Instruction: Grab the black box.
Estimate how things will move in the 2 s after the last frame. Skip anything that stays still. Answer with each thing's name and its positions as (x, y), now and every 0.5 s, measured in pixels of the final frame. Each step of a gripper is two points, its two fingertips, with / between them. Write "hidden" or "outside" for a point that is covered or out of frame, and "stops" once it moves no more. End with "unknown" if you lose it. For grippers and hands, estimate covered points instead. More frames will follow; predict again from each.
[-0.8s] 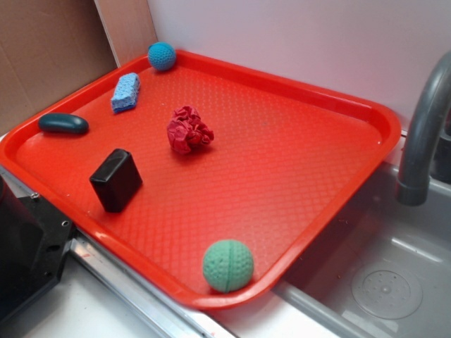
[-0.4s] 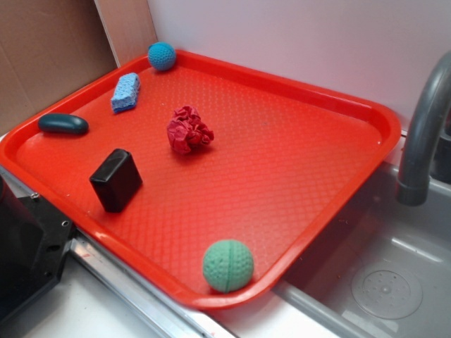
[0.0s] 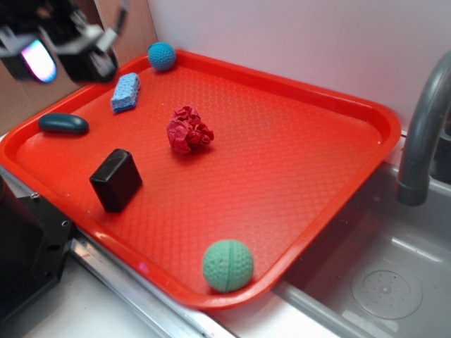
black box: (116, 180) (116, 180) (116, 180) (115, 181) (109, 164)
robot's right gripper: (52, 74)/(98, 76) (101, 150)/(151, 158) (78, 169)/(124, 186) (97, 165)/(137, 185) (115, 183)/(142, 197)

